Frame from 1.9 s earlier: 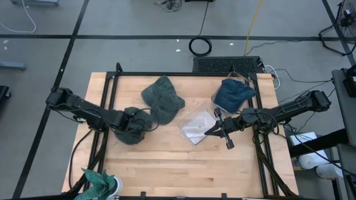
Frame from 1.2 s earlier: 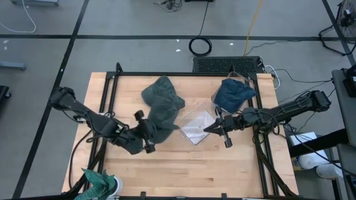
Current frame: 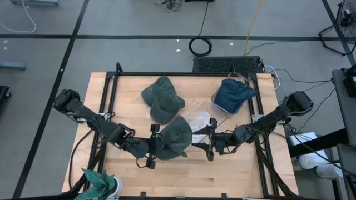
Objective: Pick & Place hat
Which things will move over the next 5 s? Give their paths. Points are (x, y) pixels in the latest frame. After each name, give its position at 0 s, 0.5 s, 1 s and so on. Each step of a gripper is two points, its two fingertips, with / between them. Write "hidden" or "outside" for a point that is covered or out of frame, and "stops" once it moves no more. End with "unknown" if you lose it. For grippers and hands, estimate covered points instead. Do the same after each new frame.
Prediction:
dark gray baseball cap: (174, 138) (170, 119) (166, 111) (165, 110) (166, 109) (167, 108) (173, 107) (179, 106) (182, 111) (189, 117) (200, 121)
robot's left gripper: (170, 147)/(170, 148) (165, 125)/(165, 125) (166, 118)/(166, 118) (164, 117)/(164, 117) (165, 117)/(165, 117) (167, 115)/(167, 116) (172, 118)/(172, 119) (178, 119)/(178, 120) (178, 120)/(178, 121) (175, 113)/(179, 126) (157, 108)/(161, 126)
robot's right gripper: (192, 144)/(192, 134) (195, 117)/(196, 111) (185, 112)/(186, 107) (184, 121)/(183, 114) (180, 116)/(180, 110) (179, 112)/(180, 111) (186, 107)/(186, 107) (193, 102)/(193, 102) (192, 104)/(192, 104) (192, 106)/(192, 105) (202, 116)/(202, 115)

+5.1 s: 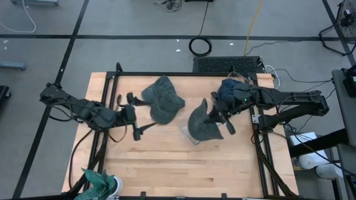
robot's right gripper: (204, 122)/(204, 121) (206, 124)/(205, 124) (203, 121)/(203, 121) (201, 125)/(201, 125) (201, 114)/(201, 113) (208, 110)/(208, 110) (208, 123)/(208, 122) (211, 124)/(211, 123) (211, 124)/(211, 123) (212, 124)/(212, 124) (209, 125)/(209, 121)

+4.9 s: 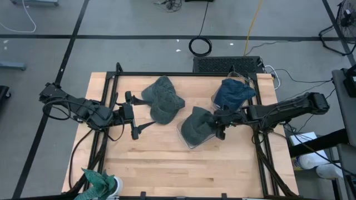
robot's right gripper: (210, 125)/(210, 122) (208, 124)/(209, 117) (210, 124)/(211, 117) (211, 130)/(210, 123) (202, 126)/(202, 120) (198, 118)/(198, 118) (205, 122)/(205, 122) (207, 124)/(207, 124) (205, 118)/(205, 118) (199, 124)/(199, 124) (201, 125)/(201, 125)

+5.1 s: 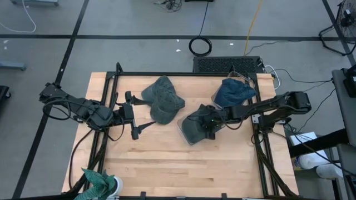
robot's right gripper: (200, 126)/(200, 126) (200, 124)/(200, 124) (200, 120)/(200, 120) (199, 119)/(199, 119) stops

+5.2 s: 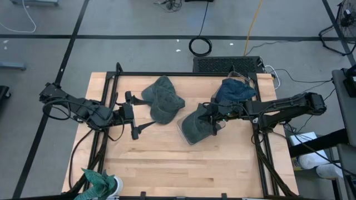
clear plastic bin with white label: (200, 124) (200, 124) (198, 123) (199, 124) (198, 124) (196, 124) (196, 124) (200, 124) (204, 123) stops
robot's right gripper: (198, 118)/(198, 118) (198, 118)/(198, 118) (198, 115)/(198, 115) (199, 117)/(199, 117) (199, 124)/(199, 124) (197, 125)/(197, 125) (202, 127)/(202, 127) (210, 130)/(210, 130) (210, 126)/(210, 126) (207, 121)/(207, 121) (205, 121)/(205, 121)

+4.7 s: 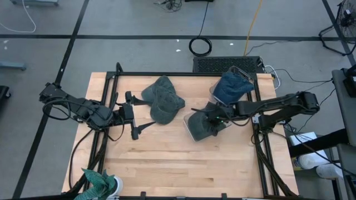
robot's left gripper: (153, 103)/(156, 122) (153, 103)/(156, 122) (153, 103)/(156, 122) (153, 103)/(156, 122) (153, 103)/(156, 122) (153, 103)/(156, 122) (153, 100)/(157, 119) (150, 97)/(157, 113) (151, 98)/(162, 108) (159, 100)/(169, 108) (161, 101)/(170, 108)
robot's right gripper: (207, 121)/(207, 121) (203, 120)/(203, 120) (208, 124)/(208, 124) (224, 130)/(224, 130) (223, 123)/(223, 123) (213, 133)/(213, 133) (205, 130)/(205, 130) stops

